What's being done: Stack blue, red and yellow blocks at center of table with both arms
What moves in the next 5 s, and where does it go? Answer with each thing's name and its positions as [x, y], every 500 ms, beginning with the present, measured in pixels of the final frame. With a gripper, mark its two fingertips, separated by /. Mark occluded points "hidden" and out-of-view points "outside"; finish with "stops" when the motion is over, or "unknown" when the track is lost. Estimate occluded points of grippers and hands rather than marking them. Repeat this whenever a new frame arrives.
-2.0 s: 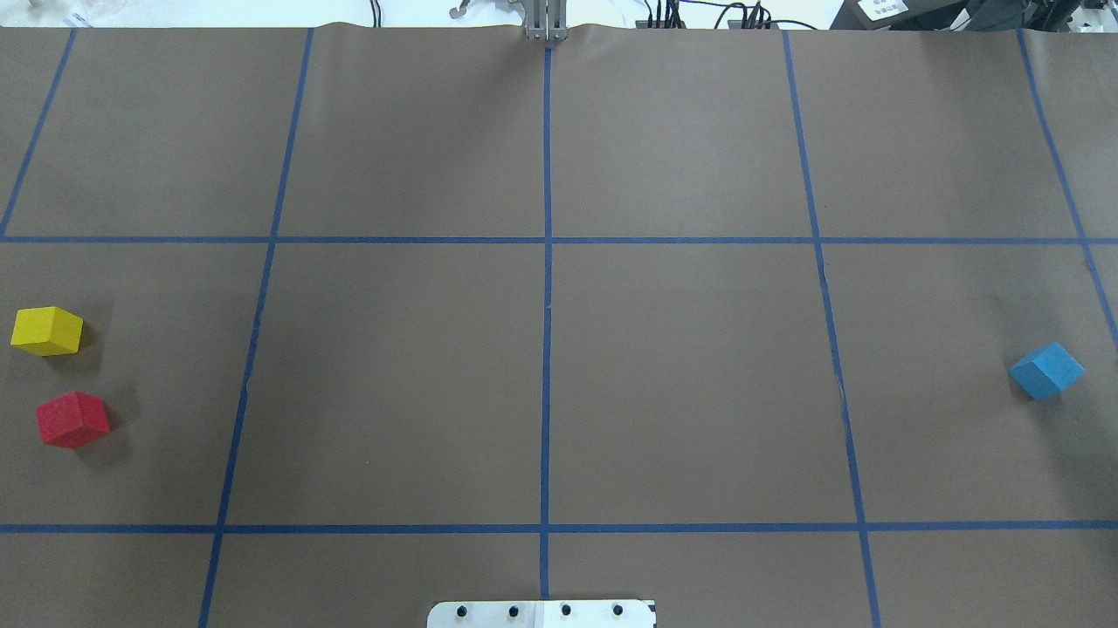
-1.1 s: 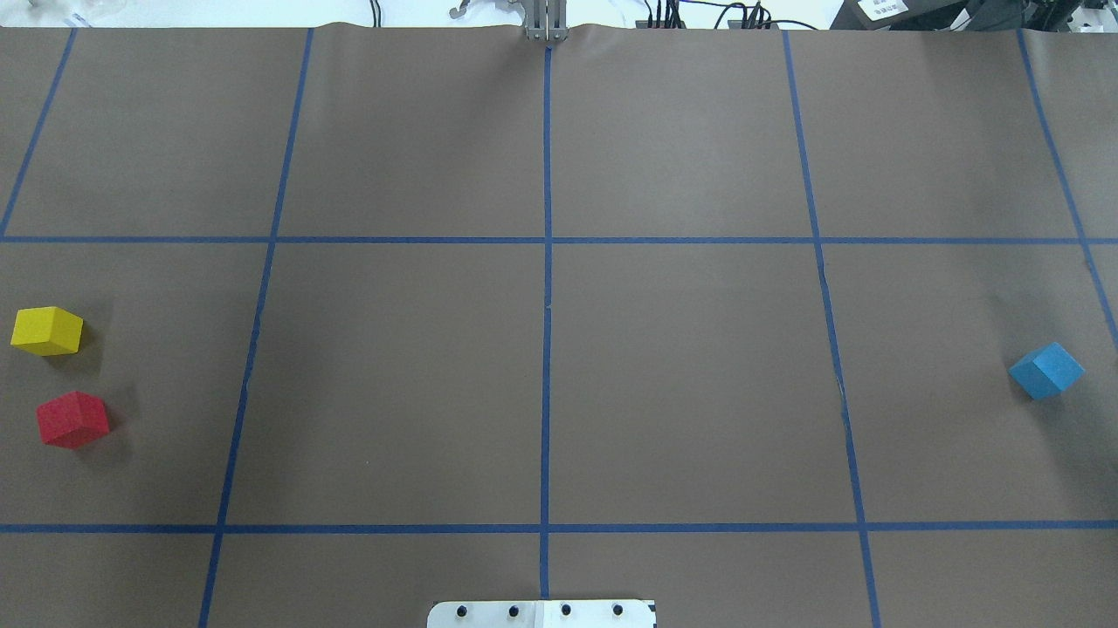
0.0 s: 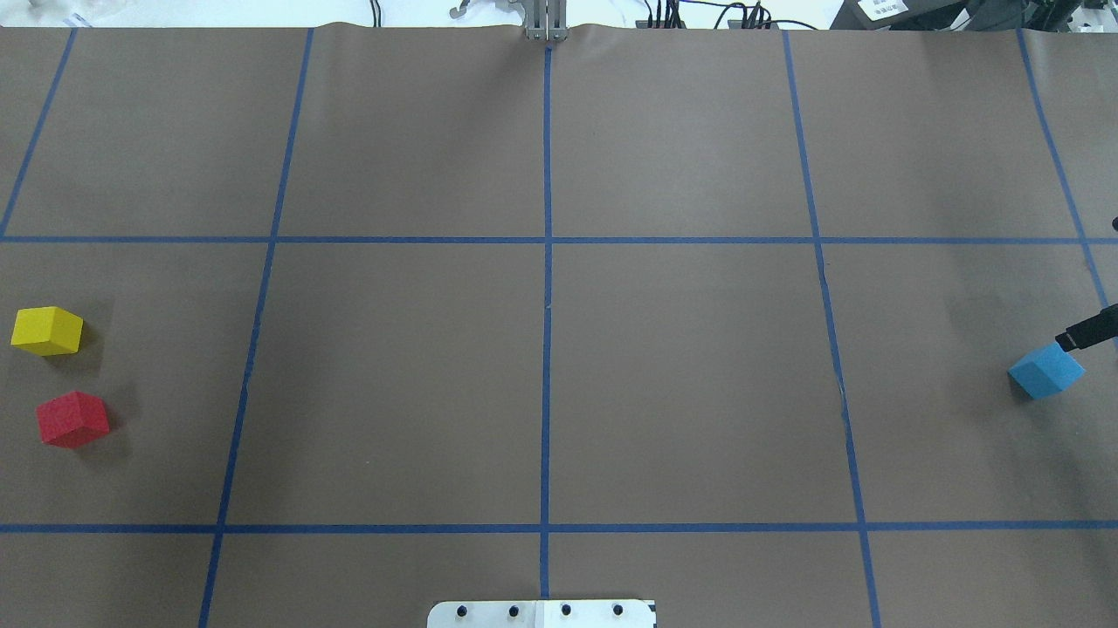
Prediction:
blue block: [1046, 372] [1046, 372] [1046, 372] [1046, 372] [1038, 365] [929, 329] [693, 305] [571, 306] [550, 307] stops
robot's right gripper: [1070, 364]/outside [1067, 383]/[1113, 347] [1043, 394]/[1084, 360] [1030, 389]/[1069, 357] [1032, 382]/[1055, 363] [940, 328]/[969, 317] [651, 306]/[687, 307] [543, 313]/[579, 318] [530, 313]/[565, 318] [533, 315]/[568, 317] [526, 310]/[573, 313]

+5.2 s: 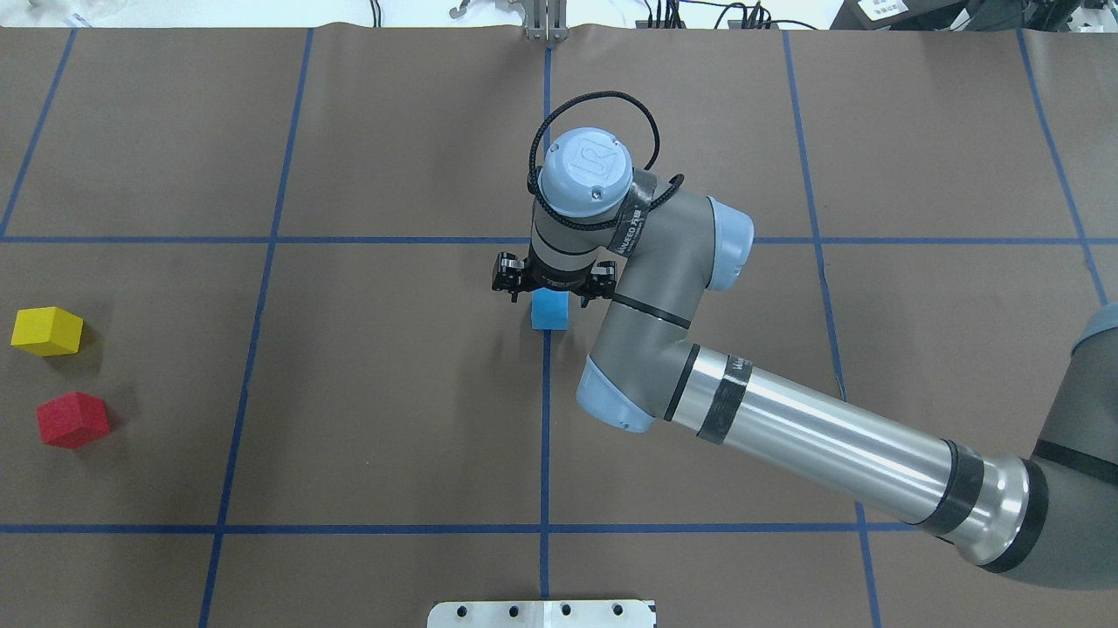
red block: [73, 420] [73, 420] [73, 420] [71, 421] [67, 422] [125, 405] [305, 339] [453, 298] [532, 275] [543, 287] [548, 293]
robot's left gripper: outside outside/[2, 309] outside/[63, 374] [22, 433]/[94, 411] [43, 439]/[94, 424] [106, 421]/[145, 410] [312, 344]/[351, 337] [477, 290]/[518, 291] [525, 280]/[563, 285] [530, 297]/[568, 303] [531, 299]/[569, 304]
robot's right gripper: [520, 300]/[580, 304] [606, 253]/[673, 262] [674, 253]/[740, 256] [681, 256]/[747, 259] [689, 257]/[755, 260] [725, 244]/[792, 248] [844, 251]/[910, 245] [930, 257]/[996, 247] [942, 260]/[1009, 250] stops

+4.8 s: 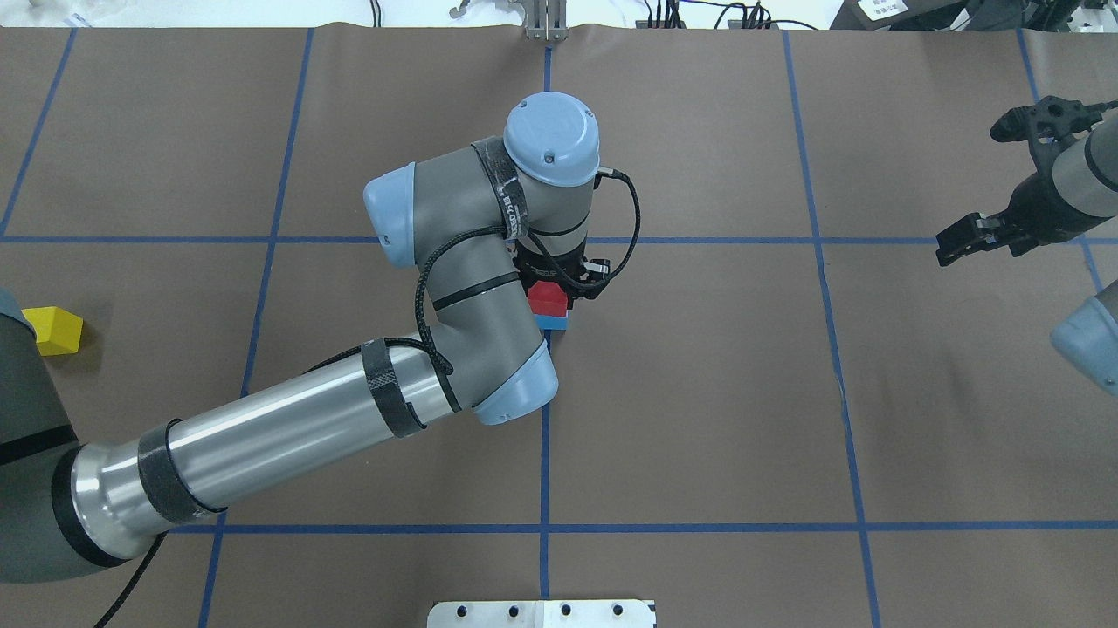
robot's left gripper: [530, 299]/[568, 304] [531, 299]/[569, 304] [531, 300]/[569, 304] [530, 301]/[568, 304] [526, 298]/[576, 301] [517, 282]/[586, 283] [318, 261]/[390, 270] [59, 238]/[126, 254] outside/[51, 276] outside/[53, 280] [4, 312]/[70, 305]

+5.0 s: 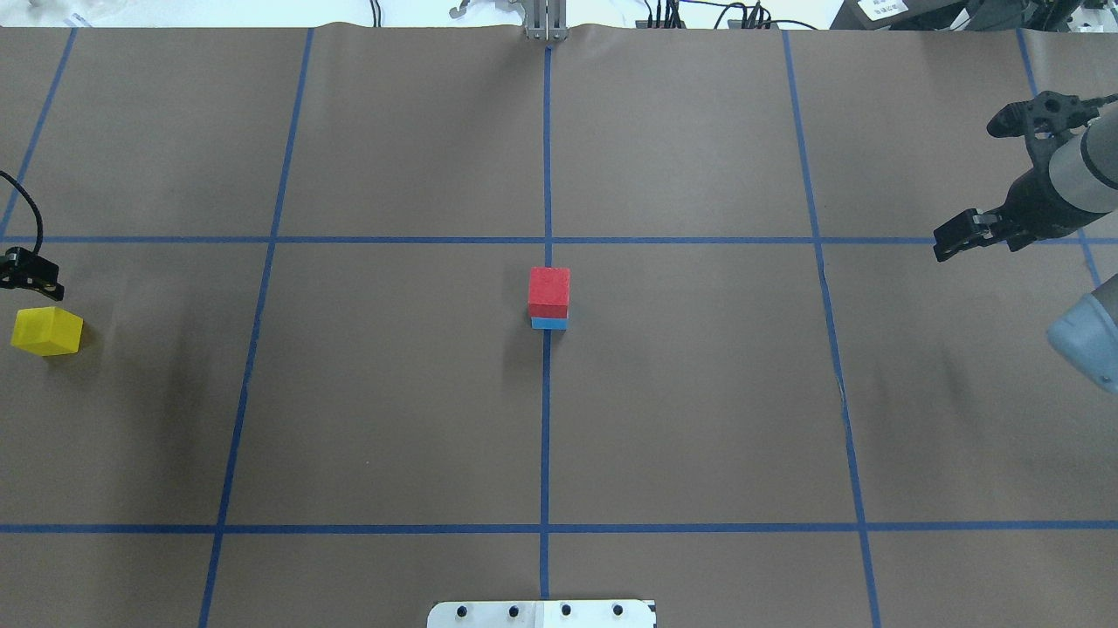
yellow block: [47, 331] [97, 309] [146, 287] [244, 270] [468, 266] [554, 264] [571, 268] [566, 271] [554, 274] stops
robot's left gripper: [6, 314]/[73, 306] [18, 337]/[82, 331] [65, 337]/[100, 332] [250, 269]/[289, 262] [476, 275]/[518, 270] [549, 273]/[589, 271] [553, 277]/[592, 275] [534, 281]/[573, 281] stops

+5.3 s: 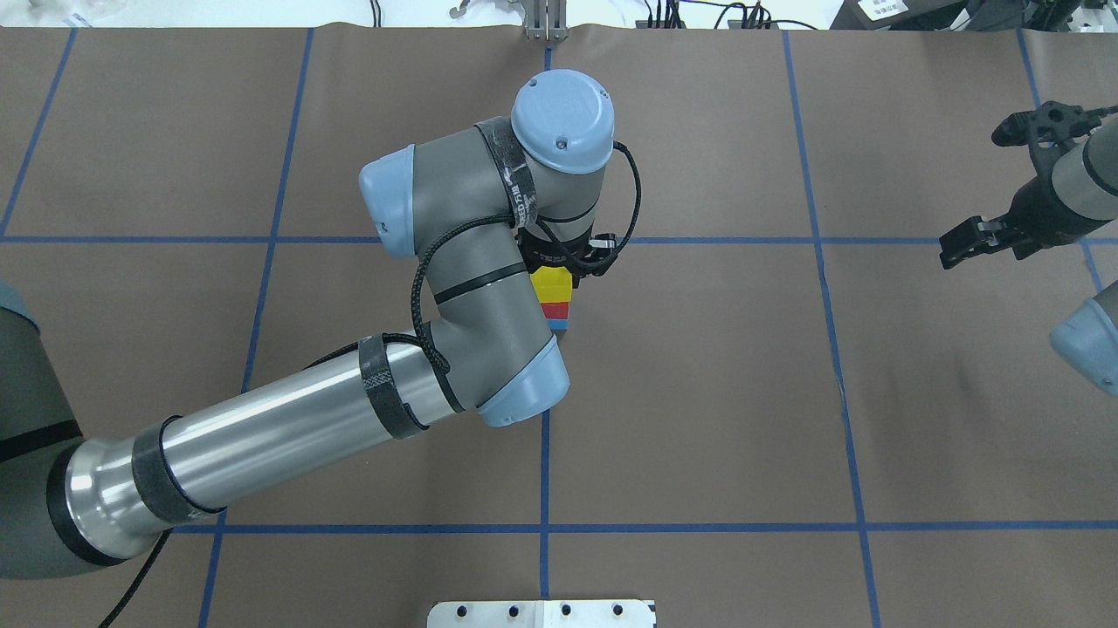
robot's left gripper: [528, 283]/[572, 283] [520, 273]/[591, 274] [367, 247]/[448, 249] [9, 173]/[89, 196] outside outside outside outside outside outside outside
robot's right gripper: [946, 263]/[1014, 253] [946, 262]/[1013, 253] [981, 228]/[1051, 223] outside outside outside outside [1102, 192]/outside [1097, 194]/outside [1095, 190]/outside [1089, 182]/outside

